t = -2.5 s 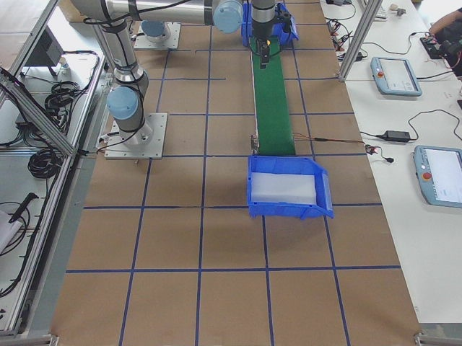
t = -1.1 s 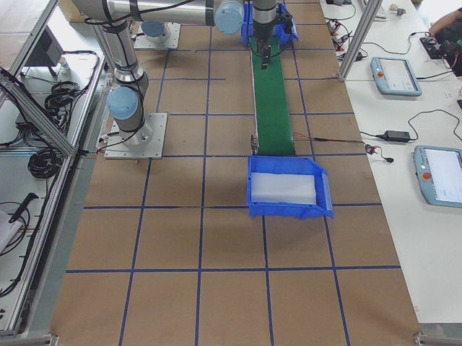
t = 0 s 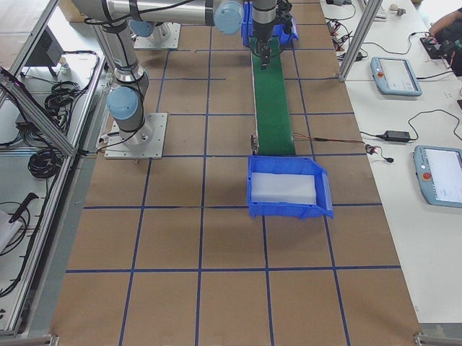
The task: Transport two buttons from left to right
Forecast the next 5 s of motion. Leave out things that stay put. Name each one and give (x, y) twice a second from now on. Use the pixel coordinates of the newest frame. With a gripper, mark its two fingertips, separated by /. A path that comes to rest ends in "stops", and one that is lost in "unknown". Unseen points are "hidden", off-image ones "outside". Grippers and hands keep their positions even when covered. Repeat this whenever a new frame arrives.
yellow push button: hidden (266, 61) (267, 61) (267, 62) (267, 64) (267, 65) (268, 67) (268, 68) (268, 70) stops
robot gripper: (263, 69)/(266, 63) (263, 69)/(266, 63) (263, 69)/(266, 63) (263, 69)/(266, 64) (263, 70)/(266, 64) (263, 70)/(266, 64) (263, 71)/(266, 65) (262, 71)/(266, 65) (263, 72)/(267, 66) (264, 75)/(270, 69) (266, 80)/(275, 75)

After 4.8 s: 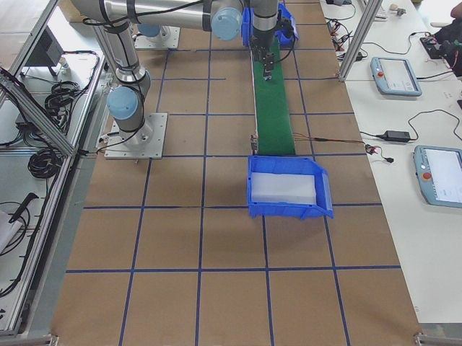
yellow push button: (269, 72) (269, 74) (269, 75) (269, 76) (269, 78) (269, 80) (269, 82) (269, 84) (270, 86) (270, 88) (270, 90)
robot gripper: (266, 76)/(272, 71) (266, 86)/(279, 83) (267, 96)/(285, 95) (268, 106)/(291, 108) (266, 110)/(289, 111) (263, 113)/(286, 113) (263, 113)/(286, 113) stops

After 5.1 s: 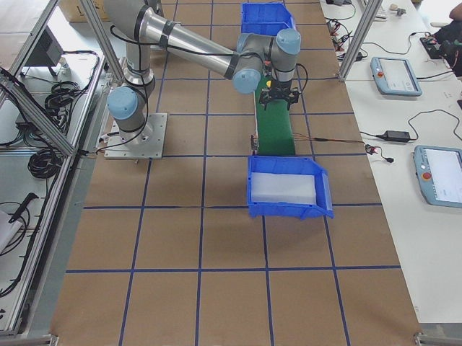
yellow push button: (270, 90) (270, 92) (270, 94) (271, 96) (271, 99) (271, 101) (271, 103) (271, 105) (272, 107) (272, 110) (273, 112)
red push button: (268, 68) (268, 70) (268, 71) (268, 73) (268, 74) (269, 76) (269, 78) (269, 80) (269, 82) (269, 84) (269, 85)

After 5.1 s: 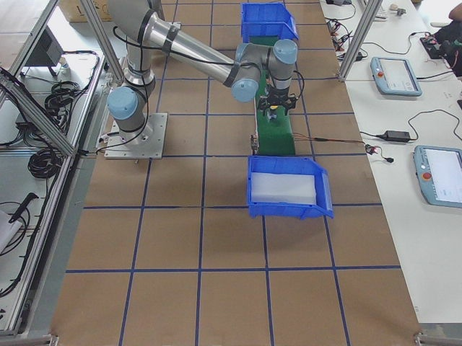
yellow push button: (273, 112) (273, 114) (274, 116) (274, 117) (275, 118) (277, 123) (282, 134) (286, 146) (286, 162) (286, 178) (287, 192)
red push button: (269, 86) (269, 88) (269, 90) (270, 92) (270, 94) (270, 96) (271, 99) (271, 101) (272, 103) (272, 105) (272, 107)
robot gripper: (263, 116)/(286, 115) (263, 117)/(286, 116) (263, 118)/(285, 118) (266, 118)/(284, 118) (268, 118)/(282, 118) (271, 121)/(283, 121) (276, 133)/(288, 133) (279, 144)/(293, 145) (278, 159)/(294, 161) (277, 174)/(296, 178) (276, 187)/(298, 192)

